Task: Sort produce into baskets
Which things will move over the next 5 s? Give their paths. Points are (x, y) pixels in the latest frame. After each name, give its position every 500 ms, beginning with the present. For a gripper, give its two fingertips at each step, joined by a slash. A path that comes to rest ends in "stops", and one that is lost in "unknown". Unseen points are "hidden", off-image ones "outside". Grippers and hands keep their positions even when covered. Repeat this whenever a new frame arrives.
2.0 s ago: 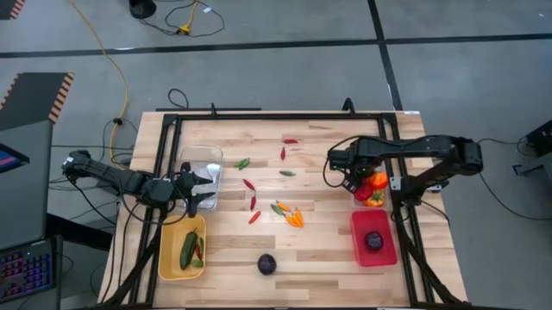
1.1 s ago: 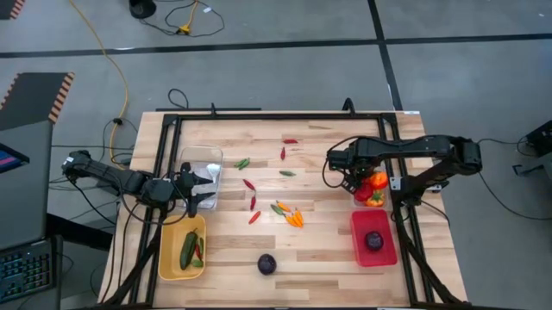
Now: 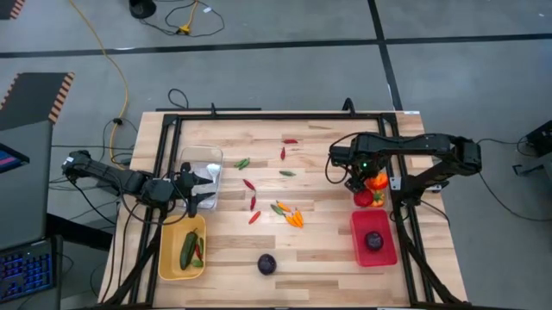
robot's left gripper: (213, 183)/(215, 193) (213, 183)/(215, 193) (214, 182)/(216, 193) (216, 178)/(217, 188) (221, 175)/(222, 185) (244, 190)/(245, 201) (254, 213)/(254, 223) (252, 217)/(253, 227) (251, 215)/(253, 224) stops
robot's right gripper: (364, 186)/(378, 171) (367, 185)/(381, 170) (364, 182)/(378, 166) (357, 184)/(371, 167) (333, 184)/(345, 168) (310, 190)/(320, 173) (306, 205)/(313, 185) (306, 215)/(312, 194) stops

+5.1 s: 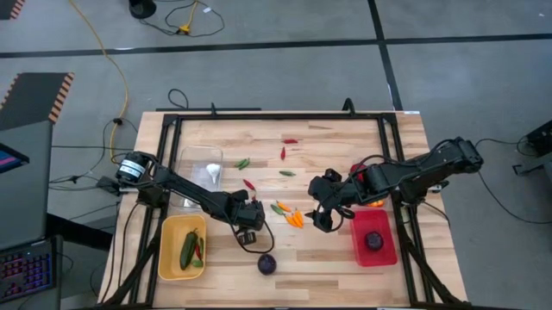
robot's left gripper: (253, 219)/(254, 222) (255, 219)/(255, 219) (237, 230)/(237, 230) (195, 240)/(195, 241) (184, 238)/(183, 243) (190, 230)/(189, 237) (215, 225)/(216, 233) (217, 218)/(217, 225) stops
robot's right gripper: (305, 215)/(311, 194) (305, 215)/(311, 194) (305, 215)/(311, 194) (305, 215)/(311, 194) (305, 215)/(311, 194) (298, 211)/(306, 191) (291, 209)/(302, 192) (293, 209)/(303, 195) (293, 213)/(302, 200) (296, 213)/(305, 203) (298, 218)/(307, 208)

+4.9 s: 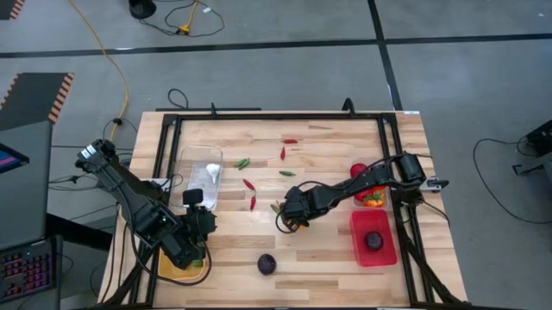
robot's left gripper: (217, 218)/(217, 226) (217, 218)/(217, 226) (217, 218)/(217, 226) (215, 218)/(215, 226) (208, 199)/(208, 207) (205, 193)/(206, 201) (206, 193)/(206, 201) (207, 192)/(208, 201) (211, 179)/(213, 191) (221, 172)/(222, 184) (244, 190)/(243, 201)
robot's right gripper: (297, 217)/(306, 207) (298, 221)/(307, 212) (299, 220)/(302, 216) (273, 222)/(275, 218) (224, 229)/(224, 225) (193, 234)/(194, 231) (190, 234)/(190, 228) (199, 238)/(200, 228) (241, 208)/(243, 195) (278, 189)/(280, 176) (308, 190)/(313, 179)

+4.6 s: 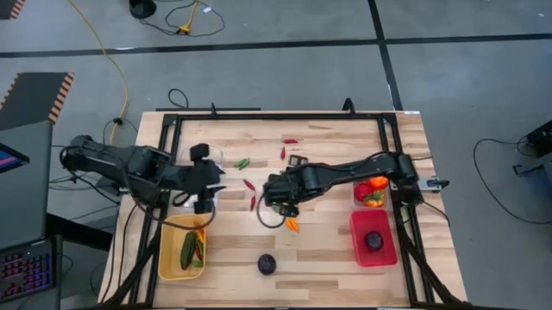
robot's left gripper: (225, 174)/(226, 186) (248, 194)/(247, 204) (253, 204)/(255, 214) (255, 200)/(258, 208) (253, 200)/(257, 209) (255, 205)/(256, 208) (257, 206)/(257, 206) (252, 208)/(252, 208) (218, 235)/(218, 235) (188, 239)/(188, 239) (181, 230)/(181, 237)
robot's right gripper: (285, 188)/(287, 176) (311, 192)/(317, 182) (317, 209)/(322, 198) (315, 210)/(320, 198) (314, 210)/(318, 198) (313, 210)/(317, 198) stops

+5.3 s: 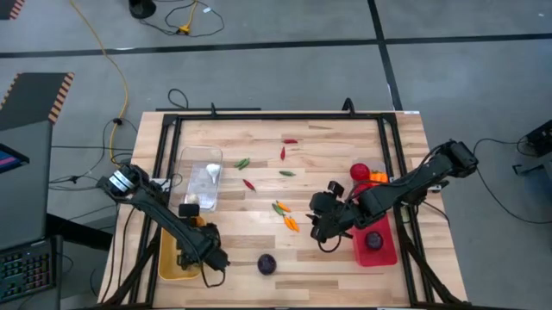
orange chili pepper: (294, 224) (294, 224) (294, 224) hidden hidden hidden hidden hidden (284, 225) (271, 233) (264, 239)
robot's left gripper: (184, 227)/(184, 234) (213, 226)/(213, 234) (221, 221)/(222, 229) (223, 220)/(224, 228) (223, 220)/(224, 228) (223, 220)/(224, 228) (223, 220)/(224, 228) (224, 221)/(225, 229) (230, 225)/(230, 233) (255, 229)/(255, 237) (261, 234)/(259, 243)
robot's right gripper: (306, 215)/(311, 203) (302, 228)/(306, 217) (302, 228)/(305, 220) (291, 234)/(291, 224) (279, 240)/(279, 230) (291, 234)/(293, 225) (293, 231)/(296, 223) (297, 229)/(299, 222) (298, 228)/(298, 226) (281, 234)/(281, 232) (269, 239)/(269, 238)

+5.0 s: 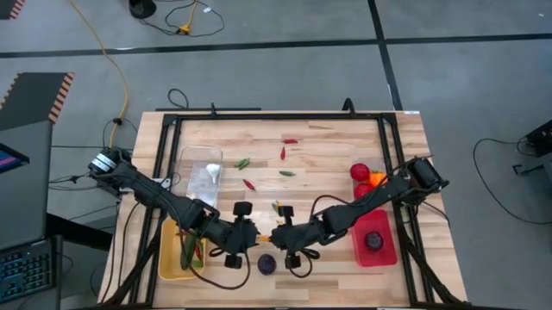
orange chili pepper: (264, 239) (263, 239) (262, 239) (262, 239) hidden hidden hidden hidden hidden (200, 242) (201, 242)
orange chili pepper: (283, 225) (283, 225) hidden hidden hidden hidden hidden (279, 235) hidden hidden (278, 236)
robot's left gripper: (261, 234)/(259, 243) (260, 235)/(259, 243) (260, 236)/(259, 242) (260, 238)/(259, 240) (241, 240)/(240, 242) (193, 238)/(193, 240) (194, 225)/(195, 233) (207, 228)/(208, 237) (214, 229)/(215, 238) (218, 230)/(219, 239) (226, 228)/(226, 238)
robot's right gripper: (269, 239)/(269, 238) (266, 240)/(266, 238) (264, 240)/(264, 238) (264, 240)/(264, 237) (266, 240)/(266, 228) (273, 236)/(274, 223) (278, 235)/(280, 222) (285, 235)/(287, 224) (284, 233)/(285, 225) (284, 234)/(285, 228) (285, 232)/(285, 232)

